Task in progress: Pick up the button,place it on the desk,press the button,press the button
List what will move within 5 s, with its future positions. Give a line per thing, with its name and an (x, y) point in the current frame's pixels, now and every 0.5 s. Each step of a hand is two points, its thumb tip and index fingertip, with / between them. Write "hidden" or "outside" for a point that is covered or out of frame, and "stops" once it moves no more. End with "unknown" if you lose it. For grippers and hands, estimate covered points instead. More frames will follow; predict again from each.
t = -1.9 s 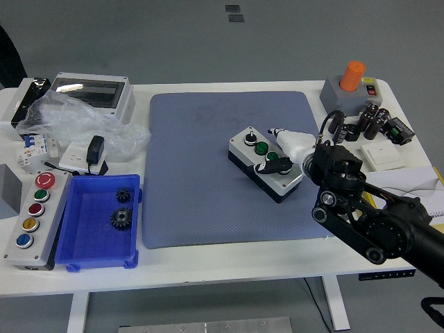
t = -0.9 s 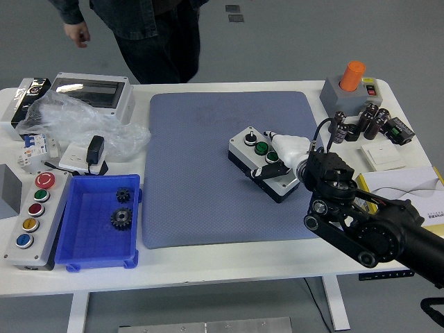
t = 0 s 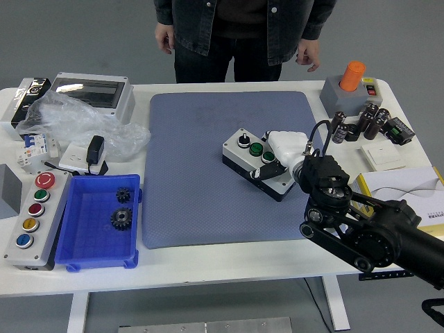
grey four-button control box: (260, 164) (259, 162) (259, 165) (258, 168) (253, 170) (240, 172) (231, 173) (238, 171) (238, 173) (236, 175) (234, 172)
white five-fingered robot hand: (247, 174)/(262, 139) (247, 171)/(261, 136) (248, 174)/(260, 139) (248, 176)/(259, 141) (243, 178)/(254, 144) (232, 182)/(238, 145) (227, 186)/(225, 148) (234, 183)/(238, 152) (234, 184)/(239, 154) (233, 188)/(235, 157) (233, 183)/(227, 149)
human hand on the left: (173, 48)/(170, 53) (177, 68)/(173, 74) (175, 70)/(173, 76) stops
human hand on the right: (299, 62)/(309, 71) (289, 60)/(292, 63) stops

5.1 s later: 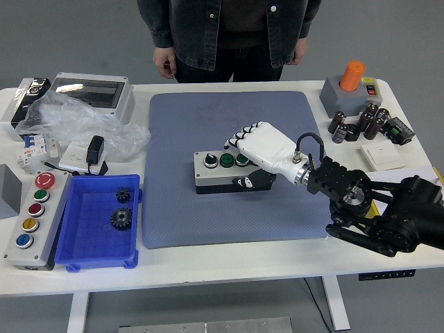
white five-fingered robot hand: (233, 181)/(225, 147) (237, 162)/(223, 136) (242, 172)/(225, 139) (256, 159)/(250, 112) (256, 172)/(254, 134) (263, 174)/(261, 145) (263, 174)/(260, 148) (268, 166)/(260, 149) (268, 169)/(258, 154) (267, 173)/(260, 155) (269, 165)/(262, 148)
human hand on the right: (291, 61)/(291, 65) (291, 61)/(292, 65) (291, 61)/(292, 65) (291, 61)/(292, 65) (288, 66)/(292, 68) (285, 68)/(290, 71) (287, 68)/(292, 70) (287, 67)/(292, 70) (285, 67)/(290, 70) (271, 64)/(276, 67) (194, 51)/(198, 55)

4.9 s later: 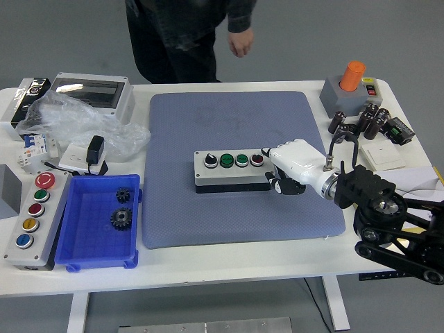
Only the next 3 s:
white five-fingered robot hand: (266, 173)/(260, 155) (281, 136)/(275, 116) (300, 111)/(315, 70) (326, 95)/(357, 50) (345, 89)/(380, 48) (356, 82)/(395, 41) (366, 78)/(407, 37)
human hand on the right: (233, 53)/(240, 56) (78, 44)/(73, 51) outside outside outside outside outside

